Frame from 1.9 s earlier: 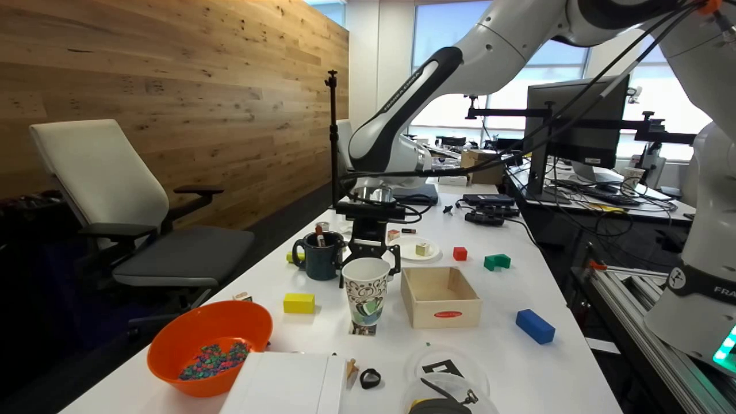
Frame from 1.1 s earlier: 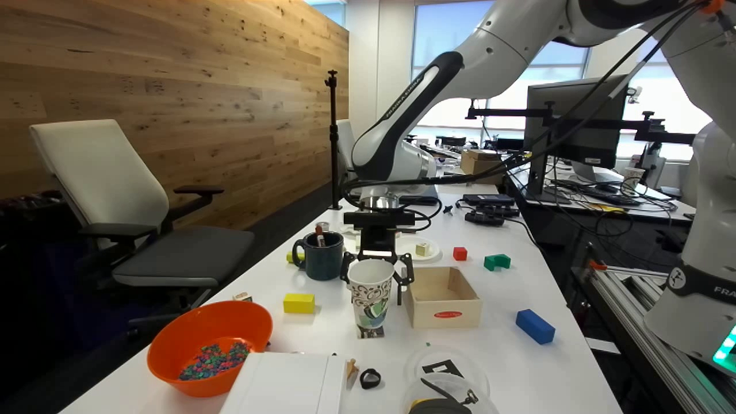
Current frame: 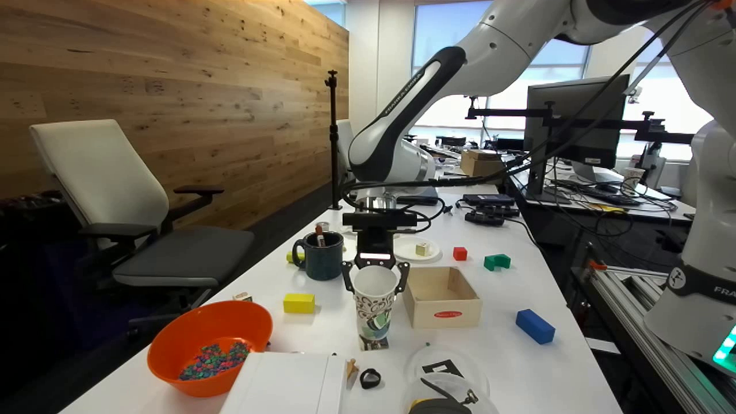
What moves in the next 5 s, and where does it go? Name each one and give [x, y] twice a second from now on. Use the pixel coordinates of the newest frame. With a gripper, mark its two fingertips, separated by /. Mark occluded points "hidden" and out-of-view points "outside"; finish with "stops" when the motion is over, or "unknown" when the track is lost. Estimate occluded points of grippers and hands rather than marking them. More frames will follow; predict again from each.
patterned paper cup: [374, 302] [366, 292] [349, 270] [323, 249] [317, 243] [316, 241] [311, 242] [292, 242] [277, 248] [264, 257] [258, 264]
gripper: [388, 315]/[364, 315] [381, 307]/[360, 306] [362, 286]/[342, 284] [334, 265]/[313, 262] [321, 251]/[300, 247] [324, 253]/[304, 250] [324, 254]/[305, 254] [302, 252]/[282, 252] [288, 259]/[267, 260] [276, 270]/[253, 271] [270, 276]/[248, 279]

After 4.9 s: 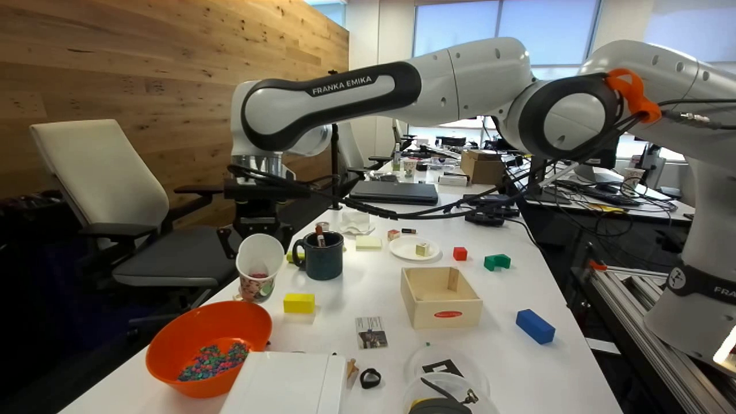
patterned paper cup: [259, 266] [254, 260] [250, 253] [246, 246] [242, 249] [235, 251] [223, 253] [215, 252] [208, 252] [201, 255] [201, 255]
gripper: [270, 277]/[248, 279] [266, 271]/[244, 273] [260, 255]/[239, 255] [257, 253]/[236, 253] [254, 253]/[234, 253] [246, 256]/[224, 257] [231, 260]/[207, 261] [221, 253]/[197, 254] [213, 251]/[189, 253] [199, 250]/[174, 254] [193, 248]/[168, 252]

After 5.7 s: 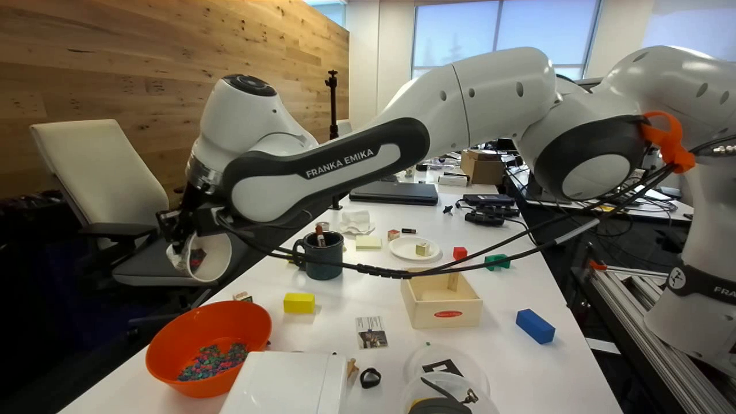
patterned paper cup: [201, 254] [203, 260] [216, 261] [239, 271] [265, 262] [274, 247] [276, 242] [277, 247] [248, 255] [221, 254] [207, 254]
gripper: [200, 244]/[178, 249] [200, 251]/[178, 257] [209, 253]/[188, 260] [229, 265]/[209, 273] [258, 260]/[240, 266] [271, 241]/[253, 243] [273, 242]/[254, 243] [274, 246]/[255, 247] [248, 248]/[228, 251] [218, 246]/[194, 250] [208, 239]/[185, 245]

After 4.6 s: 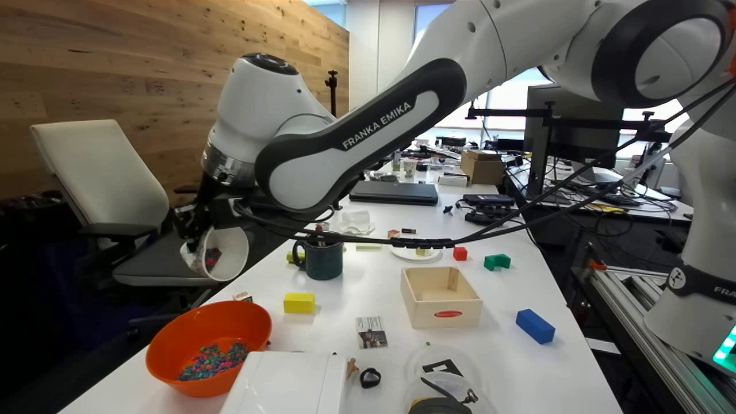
patterned paper cup: [216, 253] [205, 255] [194, 256] [191, 254] [189, 251] [186, 253] [182, 260] [186, 260] [194, 252] [204, 248] [208, 250]
gripper: [215, 243]/[192, 247] [205, 240]/[182, 246] [189, 242]/[165, 249] [182, 238]/[157, 247] [183, 233]/[158, 241] [181, 235]/[156, 245] [175, 241]/[151, 252] [181, 236]/[156, 248] [189, 224]/[164, 236] [198, 221]/[173, 231] [202, 224]/[177, 234]

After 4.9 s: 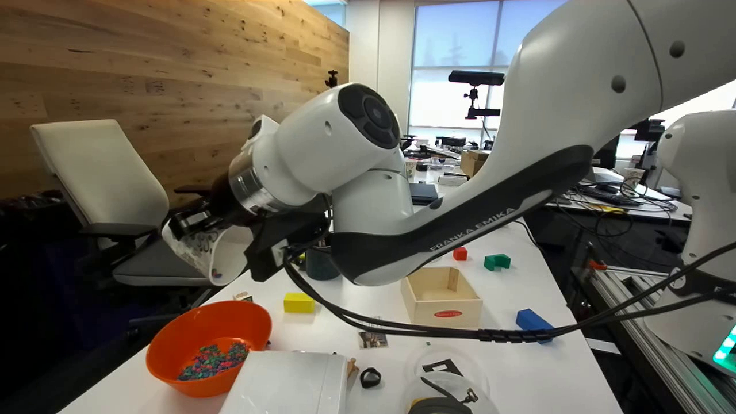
patterned paper cup: [208, 250] [206, 251] [203, 255] [200, 259] [194, 260] [188, 264] [179, 275] [158, 319] [179, 303] [179, 282] [169, 277]
gripper: [202, 224]/[177, 234] [198, 226]/[174, 237] [194, 234]/[171, 247] [189, 239]/[168, 253] [184, 238]/[163, 253] [178, 239]/[157, 254] [168, 250]/[146, 267] [148, 288]/[119, 310] [172, 280]/[147, 297] [175, 259]/[151, 272] [166, 252]/[140, 263]

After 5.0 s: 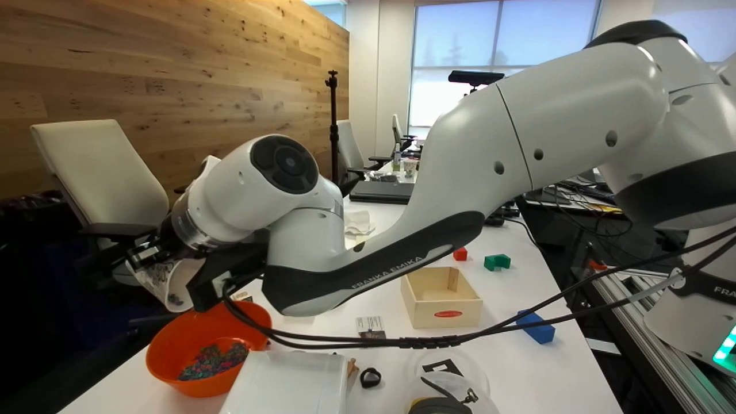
patterned paper cup: [169, 277] [163, 267] [162, 269] [166, 259] [172, 245] [178, 235] [185, 226] [188, 233] [195, 233] [209, 215] [219, 224]
gripper: [166, 252]/[140, 263] [159, 240]/[131, 251] [158, 243]/[130, 254] [162, 235]/[133, 244] [174, 207]/[146, 213] [186, 198]/[159, 202] [183, 197]/[156, 201] [181, 203]/[154, 208] [188, 213]/[162, 219] [210, 194]/[186, 195] [220, 209]/[195, 211]

